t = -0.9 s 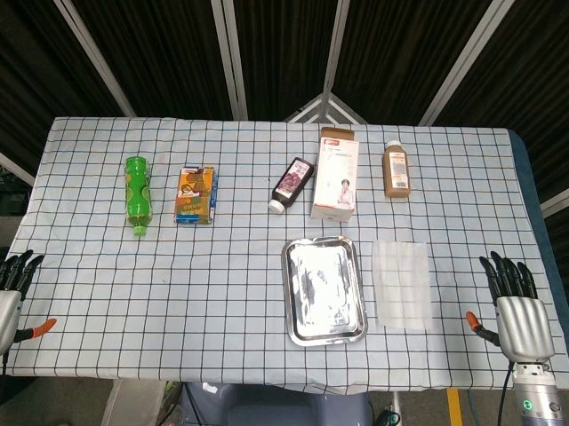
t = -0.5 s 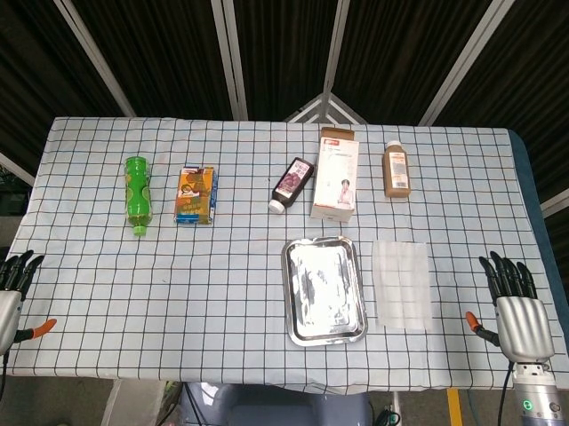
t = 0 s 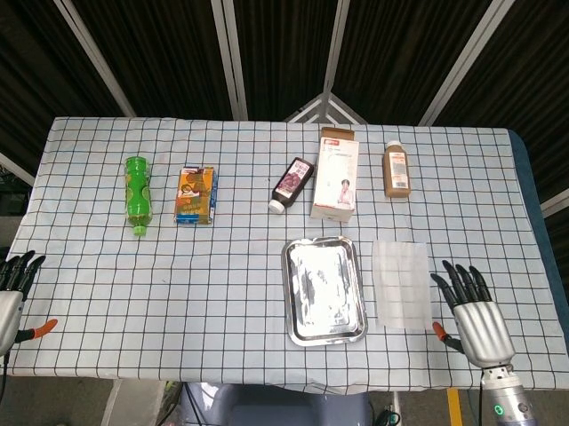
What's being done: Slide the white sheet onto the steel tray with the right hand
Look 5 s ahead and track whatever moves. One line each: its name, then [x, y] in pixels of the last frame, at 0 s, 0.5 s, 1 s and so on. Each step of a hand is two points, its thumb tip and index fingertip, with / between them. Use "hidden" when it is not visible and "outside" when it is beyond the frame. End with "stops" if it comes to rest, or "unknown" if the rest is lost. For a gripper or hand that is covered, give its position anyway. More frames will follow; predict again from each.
white translucent sheet: [402, 285] [402, 285] [402, 285] [402, 285] [401, 284] [400, 283] [396, 279] [393, 276] [373, 284] [345, 306] [327, 314]
right robot hand: [435, 323]/[432, 274] [421, 329]/[413, 280] [419, 334]/[409, 284] [429, 335]/[420, 285] [430, 331]/[422, 282] [426, 327]/[418, 278] [417, 321]/[415, 303] [411, 319]/[413, 311] [399, 313]/[401, 304] [375, 325]/[376, 315] [361, 340]/[359, 330]

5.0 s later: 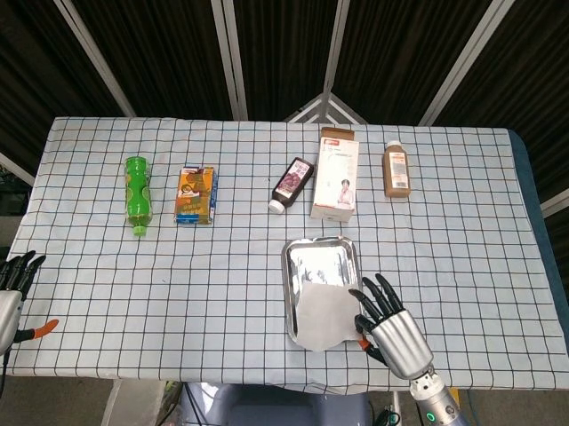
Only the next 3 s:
white translucent sheet: [327, 314] [324, 304] [321, 292] stops
right robot hand: [361, 340]/[359, 330] [355, 341]/[353, 332] [351, 329]/[348, 321] [353, 325]/[350, 317] [354, 323]/[347, 310] [353, 321]/[336, 288] [357, 323]/[337, 286]

